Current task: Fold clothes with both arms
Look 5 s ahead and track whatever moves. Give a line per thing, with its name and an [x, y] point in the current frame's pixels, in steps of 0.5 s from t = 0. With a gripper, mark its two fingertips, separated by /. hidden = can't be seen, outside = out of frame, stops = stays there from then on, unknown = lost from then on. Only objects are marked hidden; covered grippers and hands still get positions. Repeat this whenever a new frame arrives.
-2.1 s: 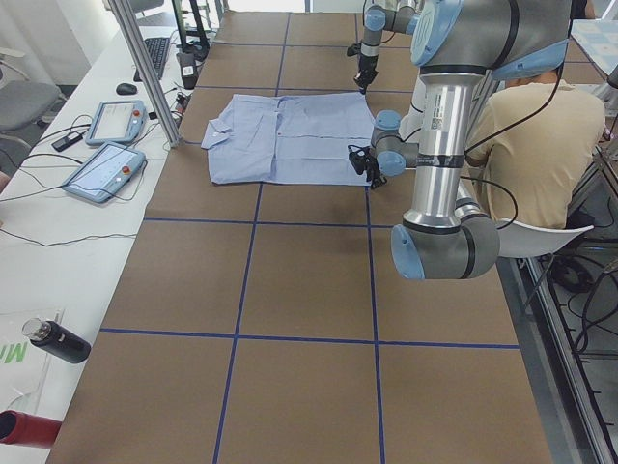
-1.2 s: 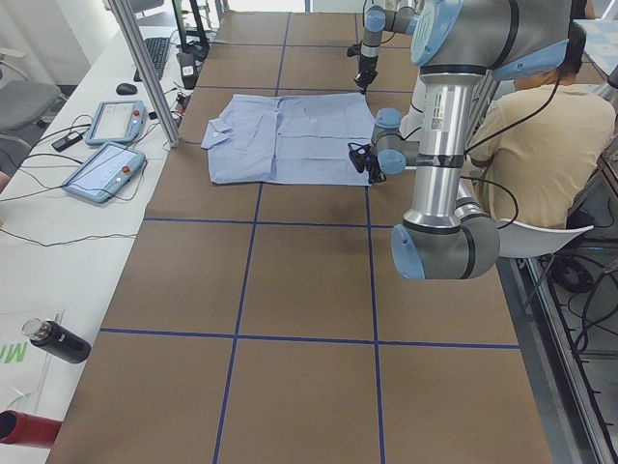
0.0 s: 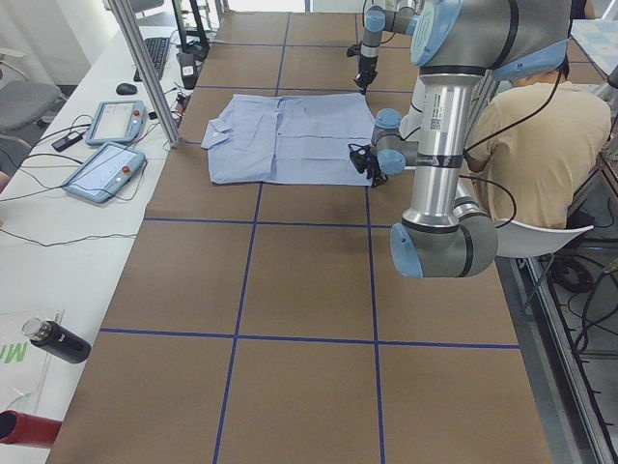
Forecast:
light blue shirt: [289, 139] [289, 139] [290, 138] [291, 139] [292, 140] [290, 141] [281, 142] [273, 143] [268, 143] stops
robot's left gripper: [374, 187]/[369, 178] [372, 184]/[371, 182] [373, 177]/[373, 177] [387, 167]/[387, 167] [385, 160]/[385, 160] [360, 154]/[360, 153] [335, 155]/[335, 155] [301, 155]/[301, 155] [269, 156]/[269, 156] [254, 166]/[254, 166] [246, 172]/[246, 172]
robot's right gripper: [363, 94]/[363, 94] [363, 94]/[363, 94] [363, 94]/[363, 94] [363, 92]/[363, 92] [359, 88]/[359, 88] [341, 80]/[342, 80] [322, 74]/[322, 74] [296, 69]/[296, 69] [278, 72]/[278, 71] [265, 83]/[265, 83] [261, 87]/[262, 87]

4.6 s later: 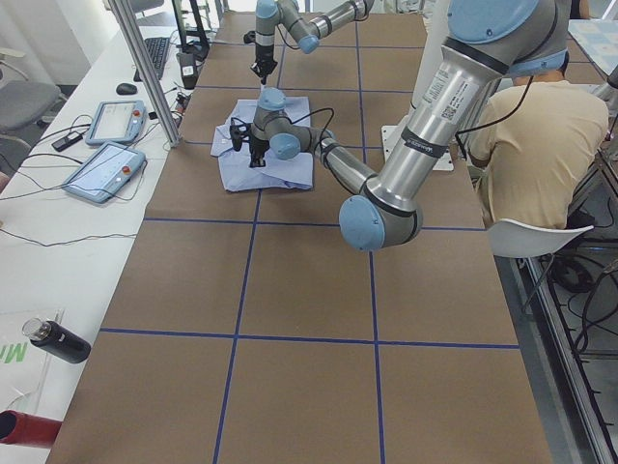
robot's left gripper: [253, 167]/[253, 166] [245, 173]/[245, 173] [230, 181]/[228, 173] [224, 184]/[219, 163] [225, 180]/[223, 158] [227, 176]/[226, 154] stops
robot's right gripper: [264, 84]/[265, 84] [261, 88]/[261, 88] [245, 95]/[250, 94] [233, 81]/[249, 78] [263, 82]/[279, 80] [285, 91]/[300, 91] [295, 99]/[308, 98] [298, 98]/[310, 97] [303, 98]/[307, 98] [301, 98]/[309, 97] [302, 100]/[312, 99]

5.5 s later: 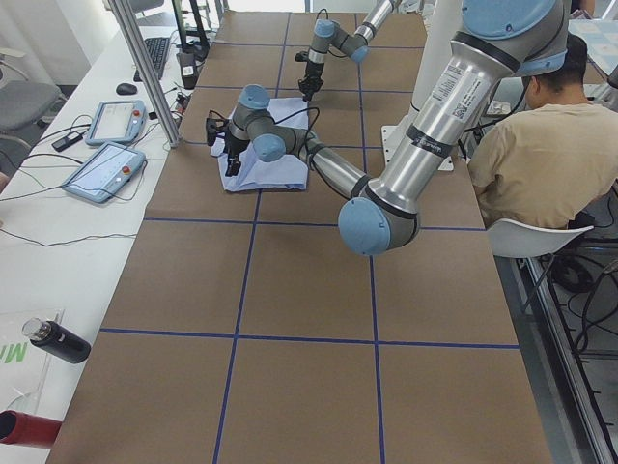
light blue shirt: [265, 144] [272, 141] [279, 137] [297, 132] [325, 125] [329, 124] [329, 124] [329, 124] [329, 124] [327, 124] [317, 129]
robot's left gripper: [228, 175]/[226, 154] [227, 176]/[226, 155] [227, 175]/[226, 154] [249, 164]/[247, 142] [287, 157]/[283, 135] [307, 162]/[302, 142] [327, 169]/[323, 158] [326, 171]/[323, 162] [323, 167]/[323, 166] [319, 166]/[319, 165] [281, 162]/[281, 161]
robot's right gripper: [305, 101]/[310, 101] [307, 101]/[307, 101] [315, 92]/[315, 92] [354, 89]/[354, 89] [391, 81]/[391, 80] [378, 81]/[387, 75] [344, 80]/[358, 76] [338, 81]/[352, 77] [338, 81]/[351, 77] [337, 81]/[351, 77] [330, 78]/[344, 75]

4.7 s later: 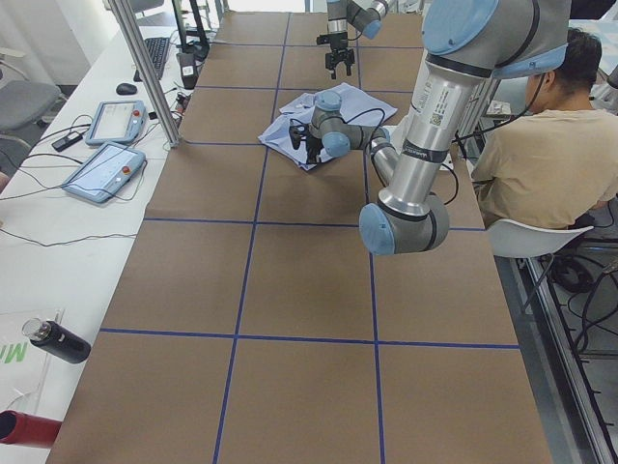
light blue shirt: [325, 125] [312, 132] [300, 138] stops
robot's left gripper: [308, 164]/[308, 163] [262, 164]/[262, 164] [234, 166]/[234, 164] [235, 168]/[236, 153] [238, 169]/[240, 149] stops
robot's right gripper: [335, 80]/[349, 76] [326, 77]/[340, 75] [304, 82]/[319, 83] [296, 105]/[310, 106] [324, 117]/[336, 113] [340, 113]/[353, 110] [345, 112]/[359, 112] [348, 115]/[362, 115] [349, 116]/[361, 116] [349, 117]/[360, 117] [353, 117]/[354, 117]

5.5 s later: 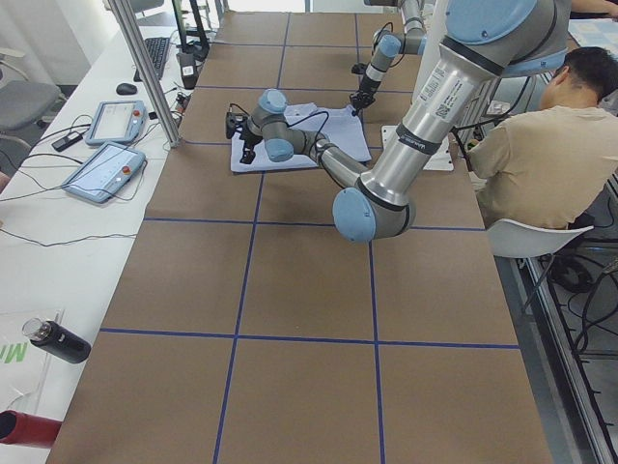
robot's left gripper: [243, 162]/[242, 141] [290, 152]/[283, 129] [344, 152]/[332, 132] [366, 157]/[354, 138] [370, 166]/[358, 148] [372, 163]/[363, 148] [374, 162]/[366, 150] [376, 160]/[369, 149] [376, 164]/[369, 152] [376, 163]/[369, 153] [373, 156]/[373, 156]

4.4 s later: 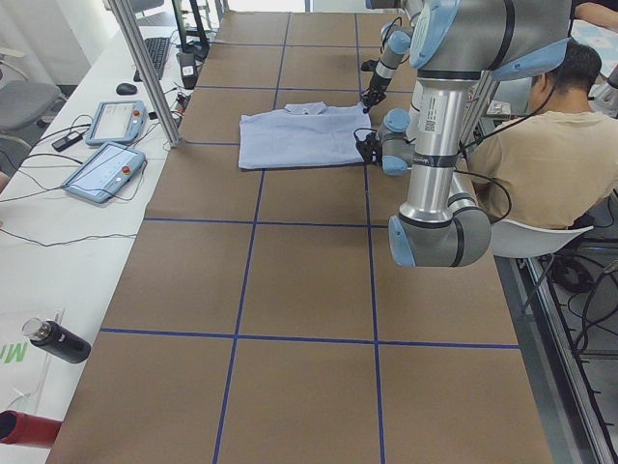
light blue shirt: [304, 137] [304, 137] [303, 137] [302, 138] [294, 141] [285, 143] [280, 140] [275, 138] [272, 138] stops
robot's left gripper: [376, 163]/[369, 153] [373, 157]/[373, 157] [377, 138]/[377, 138] [368, 122]/[368, 121] [329, 122]/[329, 122] [287, 131]/[287, 130] [259, 145]/[259, 145] [244, 149]/[244, 149] [234, 154]/[234, 154] [224, 161]/[220, 149] [222, 169]/[218, 146]
robot's right gripper: [365, 113]/[365, 113] [365, 112]/[365, 112] [365, 108]/[365, 108] [357, 95]/[357, 95] [325, 89]/[326, 89] [296, 93]/[297, 93] [268, 106]/[269, 106] [253, 113]/[254, 113] [244, 114]/[245, 114] [229, 111]/[239, 107] [226, 99]/[242, 92]

